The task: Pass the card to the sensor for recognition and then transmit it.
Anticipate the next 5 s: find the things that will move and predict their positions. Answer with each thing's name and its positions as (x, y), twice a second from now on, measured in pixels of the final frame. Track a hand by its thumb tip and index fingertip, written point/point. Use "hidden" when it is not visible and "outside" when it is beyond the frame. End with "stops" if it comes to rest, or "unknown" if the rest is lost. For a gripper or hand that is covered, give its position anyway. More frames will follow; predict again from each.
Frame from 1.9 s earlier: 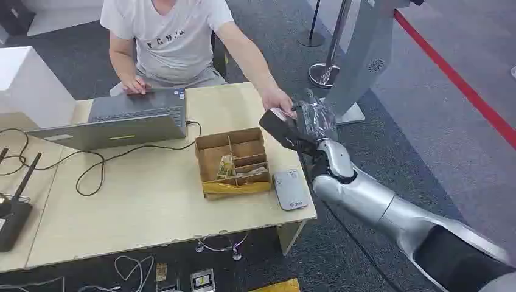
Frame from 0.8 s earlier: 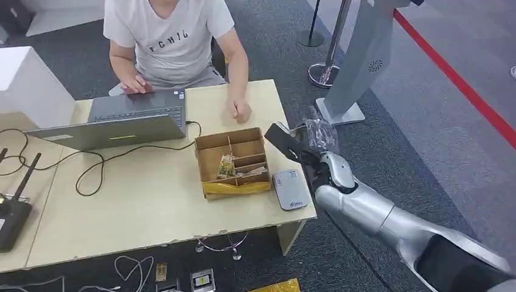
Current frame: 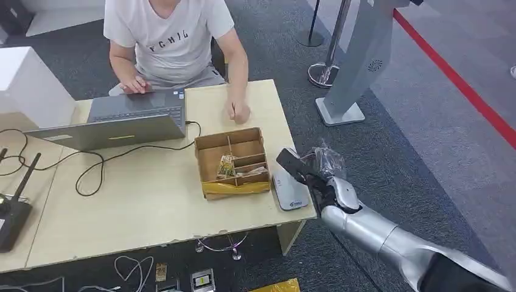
small thin card: (307, 156) (302, 165) (302, 165) (306, 159) (302, 102) (267, 101) (252, 106) (225, 91) (213, 97) stops
robot hand: (310, 159)/(315, 149) (305, 168)/(310, 159) (306, 169)/(310, 160) (309, 163)/(314, 154) (309, 105)/(314, 94) (271, 104)/(273, 94) (252, 111)/(258, 96) (246, 131)/(261, 85) (242, 144)/(252, 94) (244, 168)/(252, 117) (250, 184)/(254, 131)
human hand on the right: (231, 116)/(237, 121) (231, 116)/(236, 121) (231, 116)/(236, 121) (231, 117)/(236, 122) (234, 110)/(239, 117) (273, 84)/(264, 105) (248, 103)/(245, 111) (222, 91)/(227, 95) (206, 96)/(215, 110) (204, 99)/(214, 113) (207, 102)/(215, 112)

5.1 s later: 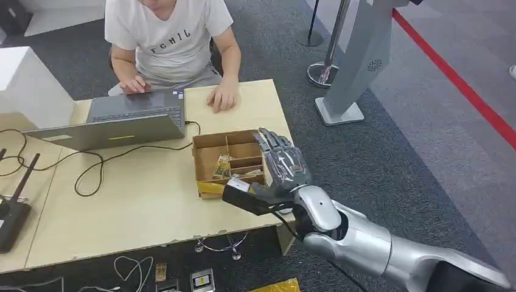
small thin card: (249, 173) (249, 173) (249, 173) (249, 173) (248, 173) (247, 173) (244, 173) (240, 169) (233, 148) (230, 138) (226, 128)
robot hand: (251, 187)/(255, 133) (248, 193)/(248, 141) (247, 191)/(249, 145) (249, 189)/(253, 147) (251, 187)/(254, 149) (248, 184)/(251, 154) (247, 180)/(249, 161) (244, 173)/(246, 162) (239, 148)/(237, 140) (237, 135)/(232, 129) (235, 125)/(230, 119)
human hand on the right: (208, 102)/(215, 111) (208, 103)/(215, 111) (208, 102)/(215, 111) (209, 102)/(215, 111) (209, 102)/(215, 111) (209, 102)/(215, 110) (208, 102)/(215, 110) (208, 101)/(215, 109) (208, 95)/(214, 104) (206, 97)/(214, 116) (216, 106)/(214, 123)

